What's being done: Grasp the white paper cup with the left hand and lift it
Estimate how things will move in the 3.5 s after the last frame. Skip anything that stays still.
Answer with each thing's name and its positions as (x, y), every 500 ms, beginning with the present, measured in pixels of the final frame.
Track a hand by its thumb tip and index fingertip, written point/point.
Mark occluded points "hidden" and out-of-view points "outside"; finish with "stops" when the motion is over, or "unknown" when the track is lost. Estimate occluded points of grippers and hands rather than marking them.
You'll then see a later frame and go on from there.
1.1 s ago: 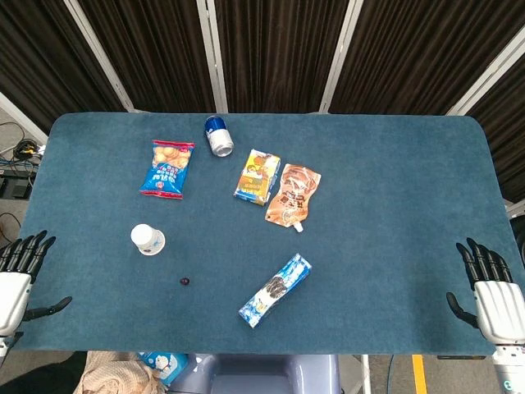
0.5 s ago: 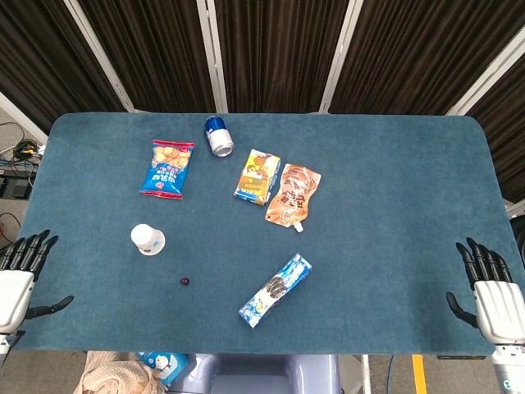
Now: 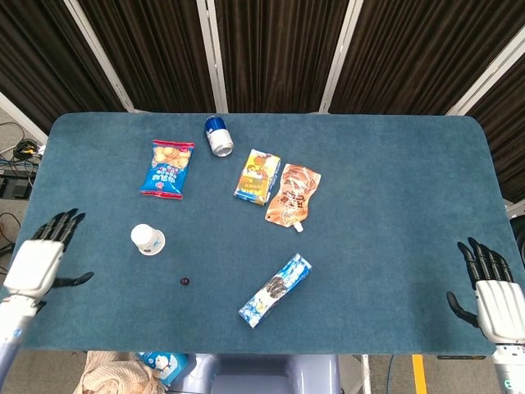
white paper cup: (148, 240) (148, 240) (148, 240) (148, 240) (153, 242) (173, 262) (187, 277) (188, 281)
left robot hand: (94, 273)/(84, 213) (126, 251)/(124, 204) (139, 248)/(139, 213) (139, 249)/(139, 222) (145, 250)/(144, 226) (163, 270)/(165, 245) (176, 285)/(180, 260) (176, 293)/(186, 251)

